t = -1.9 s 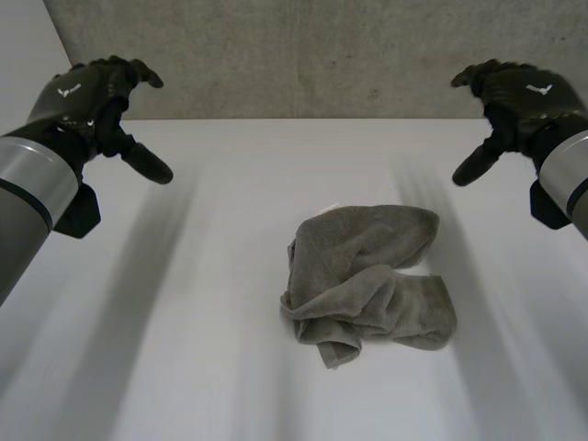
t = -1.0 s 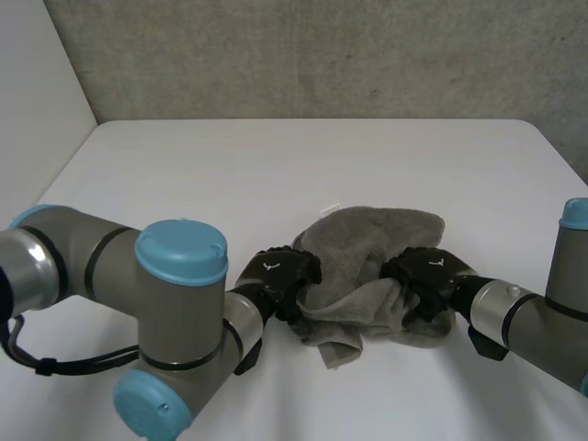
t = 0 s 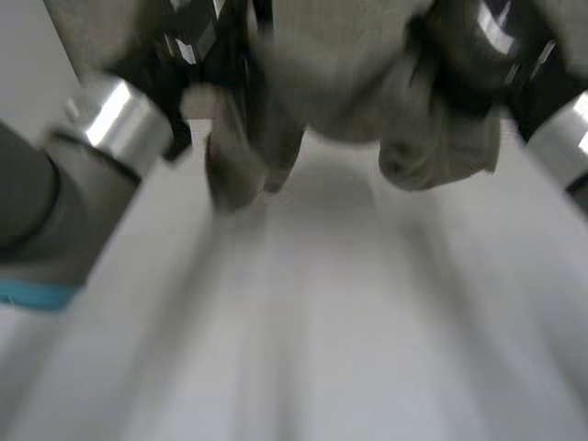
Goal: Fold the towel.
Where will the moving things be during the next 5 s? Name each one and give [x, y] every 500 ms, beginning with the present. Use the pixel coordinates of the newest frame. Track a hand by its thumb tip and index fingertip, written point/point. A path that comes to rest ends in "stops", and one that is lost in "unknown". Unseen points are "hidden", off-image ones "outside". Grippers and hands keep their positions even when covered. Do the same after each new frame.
gray towel: [340, 106] [320, 257] [323, 258] [328, 256] [333, 259] [333, 259] [334, 259] [335, 260] [333, 254] [328, 248] [326, 253]
left hand: [237, 85]/[257, 28] [274, 306]/[296, 260] [253, 318]/[270, 262] [210, 302]/[224, 259] [216, 291]/[224, 259] [206, 281]/[214, 249] [194, 273]/[201, 241] [186, 270]/[192, 239] [187, 251]/[194, 220] [193, 224]/[200, 195] [196, 238]/[204, 208]
right hand: [446, 99]/[412, 41] [433, 297]/[400, 264] [450, 296]/[424, 260] [464, 289]/[442, 255] [480, 308]/[437, 262] [465, 315]/[425, 262] [455, 326]/[421, 270] [461, 328]/[429, 286] [463, 293]/[425, 269] [442, 261]/[406, 239] [431, 264]/[397, 243]

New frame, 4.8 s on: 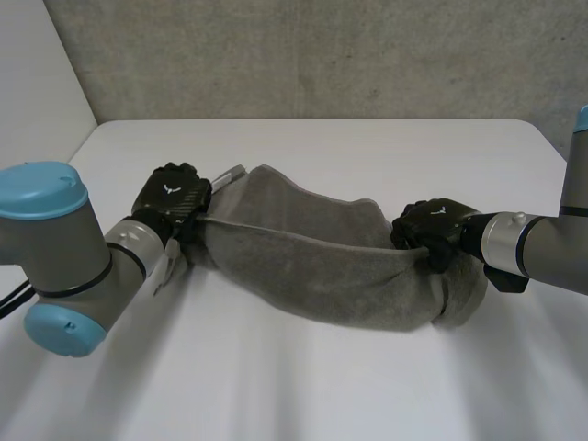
gray towel: [326, 253] [326, 253] [326, 254] [325, 234] [322, 133] [288, 214] [289, 232] [289, 231] [289, 230] [295, 226] [301, 221]
left hand: [197, 237]/[205, 207] [195, 240]/[204, 210] [194, 244]/[202, 214] [190, 219]/[198, 188] [173, 83]/[180, 46] [167, 234]/[182, 199] [170, 264]/[182, 236] [162, 267]/[174, 240] [157, 270]/[168, 243] [150, 275]/[159, 247] [135, 273]/[143, 241]
right hand: [432, 266]/[397, 243] [431, 263]/[397, 243] [430, 260]/[398, 242] [432, 222]/[403, 203] [447, 41]/[428, 9] [423, 264]/[391, 232] [429, 279]/[404, 251] [431, 277]/[410, 252] [434, 266]/[416, 244] [457, 252]/[442, 231] [477, 244]/[461, 223]

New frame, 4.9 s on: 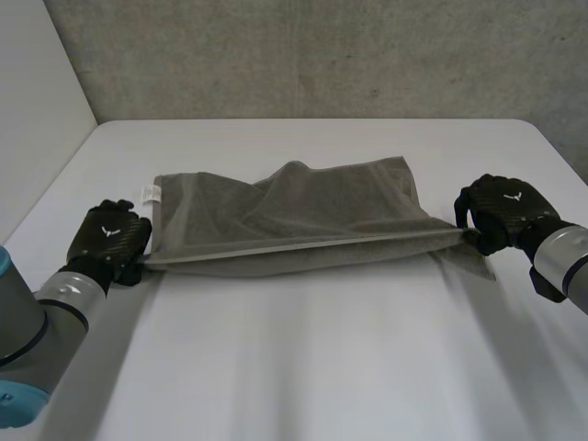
gray towel: [301, 222] [300, 216] [299, 210] [319, 234] [315, 247] [311, 243] [310, 243] [310, 243] [341, 247] [418, 256] [363, 263]
left hand: [138, 278]/[146, 246] [124, 254]/[131, 220] [110, 230]/[116, 195] [121, 241]/[134, 202] [145, 237]/[160, 204] [146, 236]/[161, 189] [135, 246]/[151, 180] [131, 261]/[150, 189] [132, 271]/[151, 199] [133, 273]/[152, 199] [136, 277]/[155, 203]
right hand: [477, 246]/[461, 225] [477, 236]/[460, 215] [478, 226]/[458, 204] [524, 198]/[502, 177] [472, 215]/[442, 185] [453, 194]/[424, 148] [468, 207]/[439, 145] [489, 257]/[462, 206] [479, 277]/[457, 244] outside [311, 250]/[282, 220]

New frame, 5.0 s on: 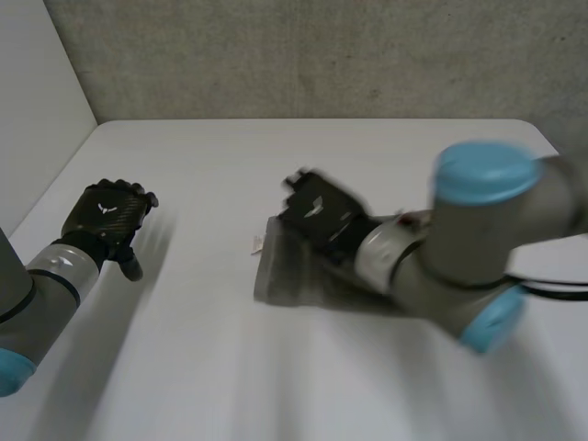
gray towel: [363, 263] [360, 263] [358, 263] [351, 263] [349, 264] [357, 272] [362, 281] [352, 285] [345, 288] stops
left hand: [136, 277]/[155, 203] [210, 280]/[230, 208] [284, 283]/[305, 212] [272, 280]/[279, 213] [251, 292]/[256, 224] [235, 285]/[240, 213] [236, 270]/[242, 193] [283, 258]/[295, 176] [312, 288]/[329, 207] [287, 298]/[296, 222] [243, 189]/[252, 90]
right hand: [311, 250]/[282, 220] [366, 281]/[333, 234] [422, 312]/[385, 247] [447, 322]/[414, 263] [449, 310]/[425, 271] [448, 279]/[421, 246] [441, 264]/[409, 221] [423, 288]/[395, 219] [402, 310]/[383, 230] [392, 302]/[382, 225] [430, 199]/[418, 104]

